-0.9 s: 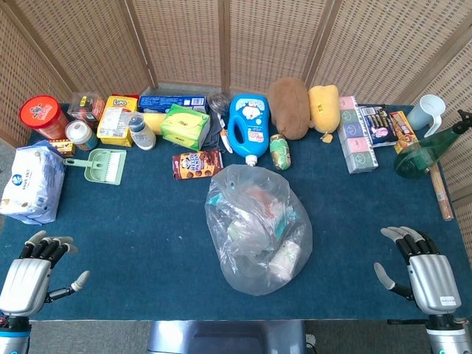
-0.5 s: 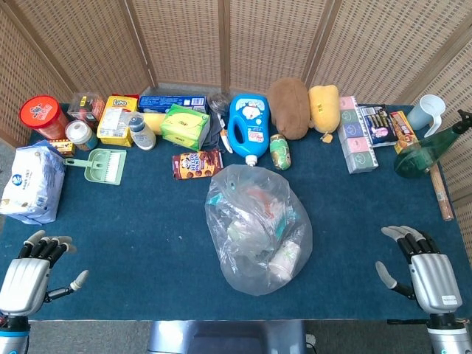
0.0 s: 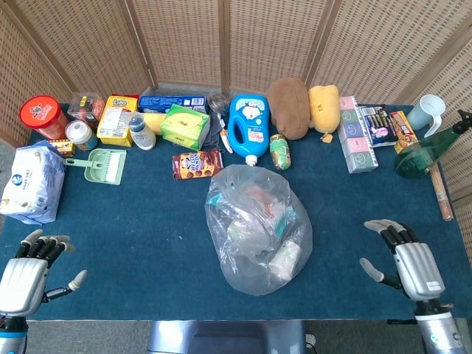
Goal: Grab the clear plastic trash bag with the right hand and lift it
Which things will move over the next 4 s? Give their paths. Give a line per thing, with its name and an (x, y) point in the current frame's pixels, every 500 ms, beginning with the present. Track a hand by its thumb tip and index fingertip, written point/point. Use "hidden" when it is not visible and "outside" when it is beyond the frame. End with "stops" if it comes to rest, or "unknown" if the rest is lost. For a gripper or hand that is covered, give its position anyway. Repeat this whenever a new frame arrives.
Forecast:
clear plastic trash bag: (258, 229) (258, 229) (258, 229) (258, 229) (258, 229) (256, 231) (258, 229) (265, 221) (276, 212)
left robot hand: (86, 271)/(74, 249) (88, 268)/(77, 247) (81, 268)/(69, 249) (77, 268)/(66, 250) (74, 266)/(63, 249) (73, 264)/(63, 247) (75, 263)/(65, 246) stops
right robot hand: (361, 260)/(364, 224) (325, 251)/(325, 220) (289, 252)/(287, 223) (261, 252)/(254, 223) (241, 250)/(233, 226) (218, 236)/(203, 235) (247, 195)/(211, 207) (288, 162)/(256, 169) (312, 146)/(303, 141)

